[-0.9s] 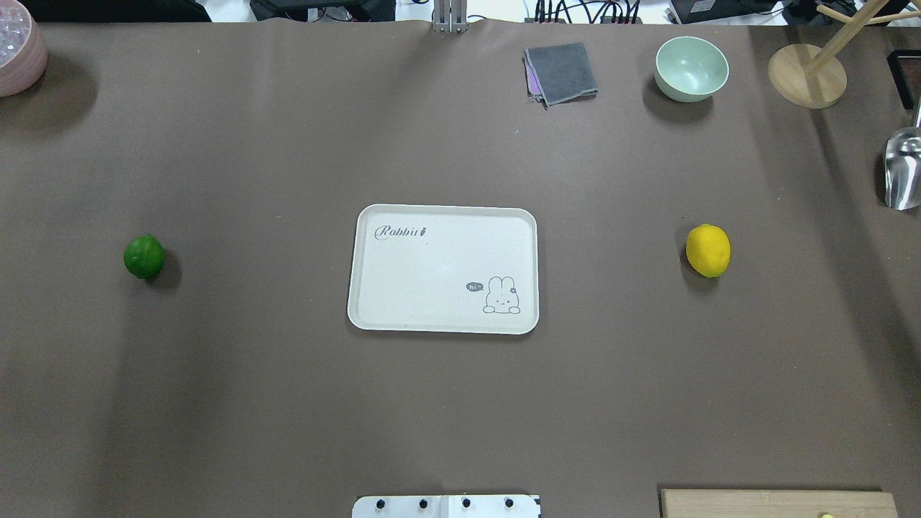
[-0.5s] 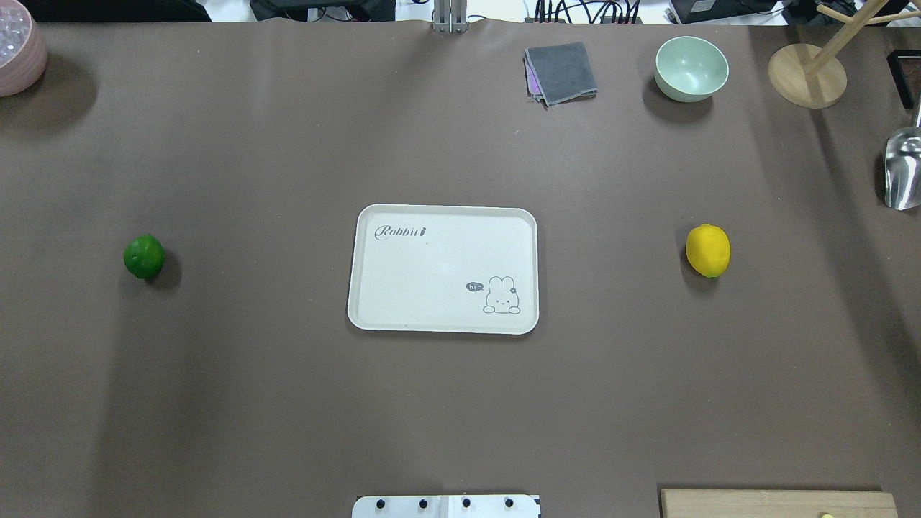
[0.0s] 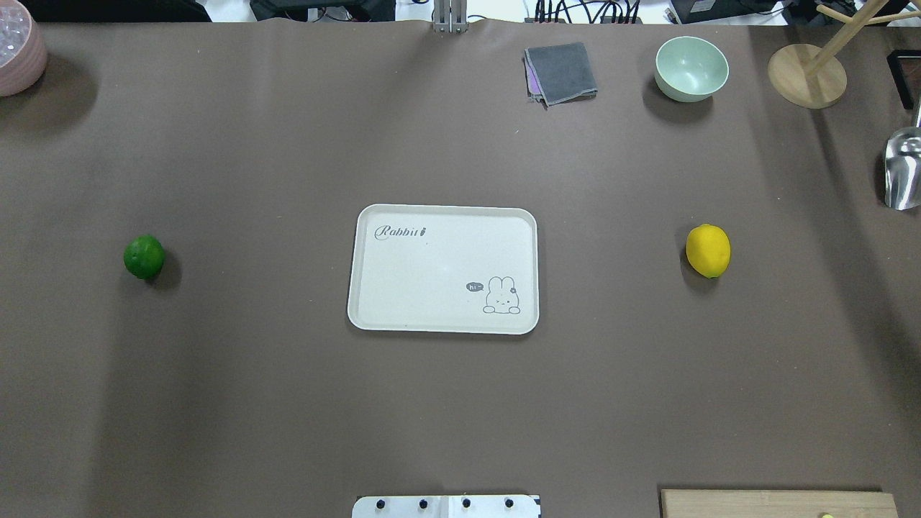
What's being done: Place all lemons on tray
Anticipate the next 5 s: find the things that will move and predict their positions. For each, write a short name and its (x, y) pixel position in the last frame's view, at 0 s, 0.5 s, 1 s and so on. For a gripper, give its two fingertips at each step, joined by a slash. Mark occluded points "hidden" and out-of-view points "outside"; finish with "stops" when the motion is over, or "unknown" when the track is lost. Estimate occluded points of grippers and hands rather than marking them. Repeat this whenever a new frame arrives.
yellow lemon: (708, 250) (708, 250) (708, 250) (708, 250) (708, 250) (708, 250) (708, 250) (709, 251) (702, 245) (660, 225) (603, 216)
robot's left gripper: outside outside outside outside outside (39, 193)/(89, 192) (104, 218)/(153, 218) (117, 241)/(164, 243) (118, 251)/(166, 252) (122, 254)/(164, 255) (137, 255)/(161, 253)
robot's right gripper: outside (908, 175)/outside (812, 173)/(862, 180) (724, 187)/(774, 192) (697, 211)/(746, 213) (687, 228)/(734, 229) (684, 244)/(731, 242) (686, 255)/(728, 252) (687, 252)/(719, 251) (640, 228)/(672, 227) (583, 219)/(615, 219)

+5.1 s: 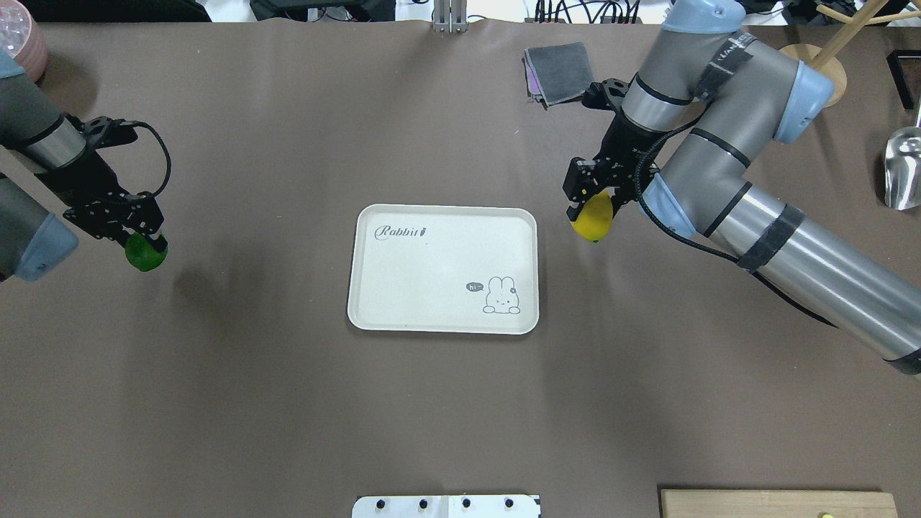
green lime: (145, 250) (224, 233) (314, 248) (376, 262) (397, 261) (396, 263) (408, 263) stops
yellow lemon: (591, 214) (540, 232) (514, 256) (506, 263) (515, 257) (507, 259) stops
robot's left gripper: (139, 251)/(164, 248) (218, 228)/(240, 227) (311, 244)/(331, 248) (369, 257)/(390, 262) (388, 256)/(411, 260) (359, 241)/(401, 245) (259, 170)/(304, 166) (129, 137)/(189, 141) outside/(18, 157) outside outside
robot's right gripper: (571, 219)/(603, 219) (519, 237)/(550, 234) (496, 261)/(527, 257) (492, 260)/(531, 257) (513, 215)/(558, 216) (596, 169)/(638, 177) (701, 206)/(741, 215) (787, 214)/(831, 217) (874, 190)/outside outside outside

